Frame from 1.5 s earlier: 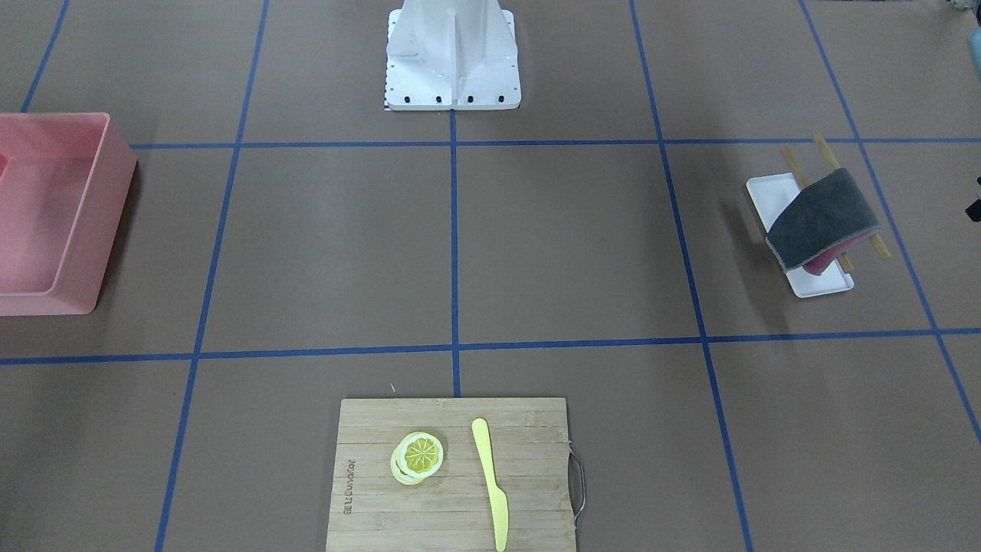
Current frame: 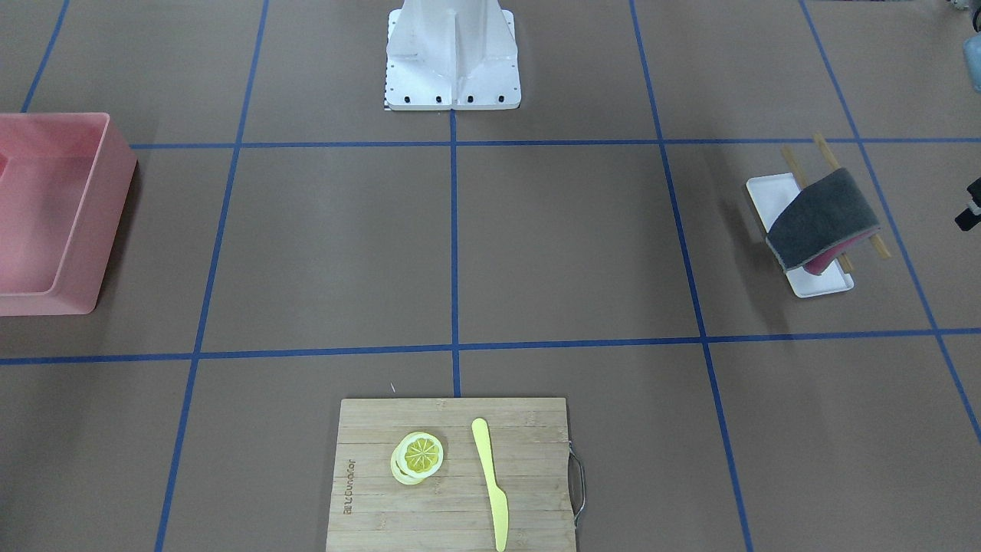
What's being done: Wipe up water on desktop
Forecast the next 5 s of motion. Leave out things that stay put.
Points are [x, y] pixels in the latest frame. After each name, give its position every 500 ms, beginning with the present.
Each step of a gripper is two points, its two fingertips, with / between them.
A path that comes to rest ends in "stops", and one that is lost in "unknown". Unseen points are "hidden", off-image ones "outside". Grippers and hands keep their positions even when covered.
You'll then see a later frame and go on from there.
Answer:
grey and pink cloth: [822, 222] [822, 222] [822, 222] [822, 222] [822, 222] [820, 218] [817, 213] [817, 211] [817, 210] [796, 215] [751, 228]
robot's left gripper: outside/[963, 227] outside/[942, 236] [965, 231]/[919, 227] [956, 221]/[915, 221] [917, 217]/[877, 219] [869, 215]/[834, 220] [865, 196]/[836, 200] [861, 192]/[841, 195] [854, 191]/[846, 192] [849, 176]/[848, 177] [799, 183]/[798, 183]
robot's right gripper: outside outside outside outside outside outside outside outside outside outside [20, 216]/outside

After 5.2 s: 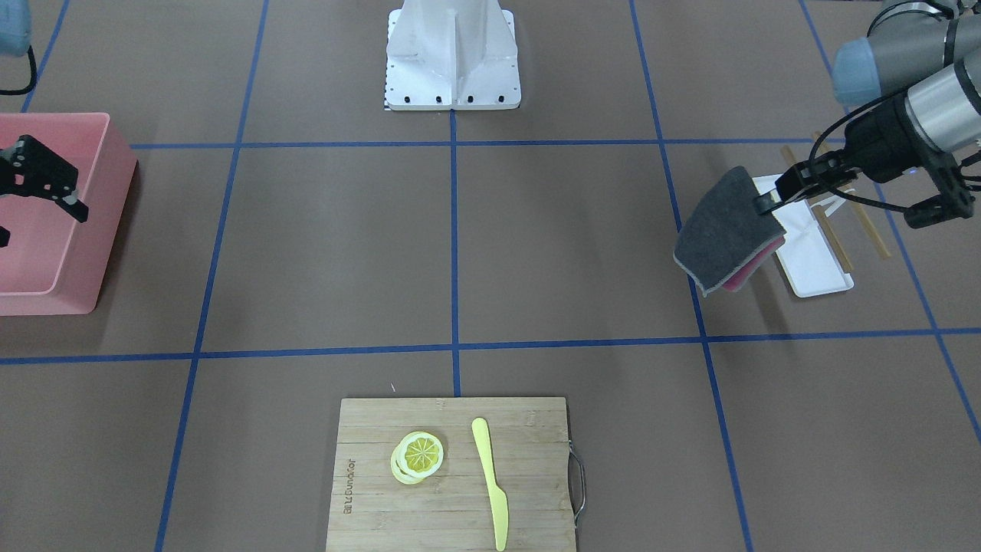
grey and pink cloth: [730, 235] [643, 236] [557, 238] [470, 239] [446, 216] [433, 197] [421, 179] [426, 175] [432, 172] [382, 191] [333, 210]
robot's left gripper: [761, 206]/[760, 206] [645, 225]/[644, 226] [531, 230]/[530, 230] [480, 216]/[479, 216] [455, 195]/[454, 195] [438, 174]/[437, 175] [429, 155]/[428, 155] [429, 154]/[428, 154] [444, 155]/[434, 156] [559, 179]/[520, 187] [620, 211]/[580, 222]
robot's right gripper: [80, 216]/[8, 238] [246, 204]/[180, 230] [359, 171]/[298, 203] [423, 147]/[366, 181] [447, 143]/[392, 175] [450, 146]/[395, 175] [450, 147]/[398, 175] [437, 158]/[423, 166] [433, 158]/[429, 160] [419, 175]/[416, 176] [333, 193]/[330, 193]

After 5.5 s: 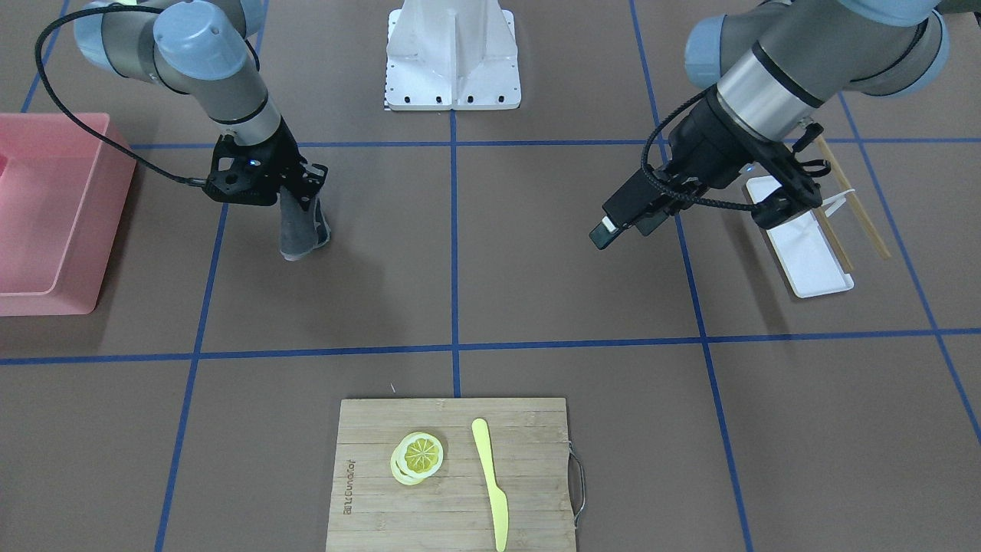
grey and pink cloth: [302, 224] [317, 229] [331, 234] [365, 221] [403, 205] [376, 202] [303, 209] [250, 215] [352, 217] [454, 219] [324, 213]
robot's left gripper: [638, 231]/[597, 242] [645, 237]/[605, 250] [664, 242]/[626, 255] [752, 257]/[712, 267] [898, 271]/[844, 268] [941, 263]/[882, 256] [948, 261]/[889, 255] outside/[920, 255] outside/[925, 254] outside/[931, 252] outside/[947, 252]
robot's right gripper: [310, 205]/[307, 204] [408, 206]/[405, 206] [368, 212]/[365, 212] [305, 215]/[302, 215] [383, 186]/[380, 186] [443, 185]/[440, 185] [312, 196]/[309, 196] [253, 195]/[250, 194] [370, 196]/[368, 196] [477, 197]/[474, 196] [368, 212]/[366, 211]

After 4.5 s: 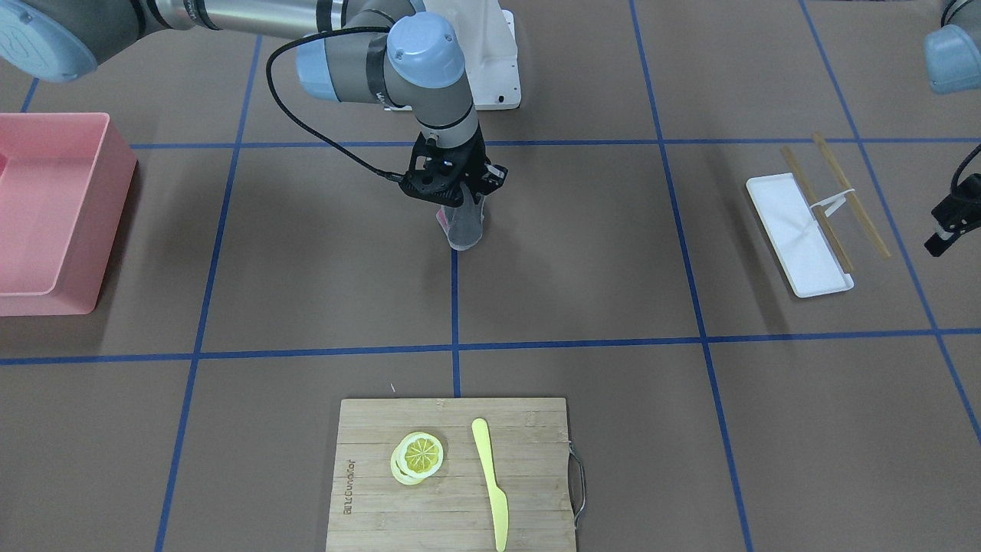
grey and pink cloth: [463, 219] [311, 213] [158, 206] [42, 204] [39, 215] [36, 226] [34, 235] stops
robot's left gripper: outside/[933, 252] outside/[947, 252] outside/[952, 253] outside/[959, 252] outside/[961, 254] outside/[972, 258] outside outside/[979, 210] outside/[979, 215] outside/[977, 218] outside/[977, 223]
robot's right gripper: [477, 198]/[474, 197] [355, 213]/[352, 212] [208, 208]/[205, 207] outside outside outside outside outside outside outside outside

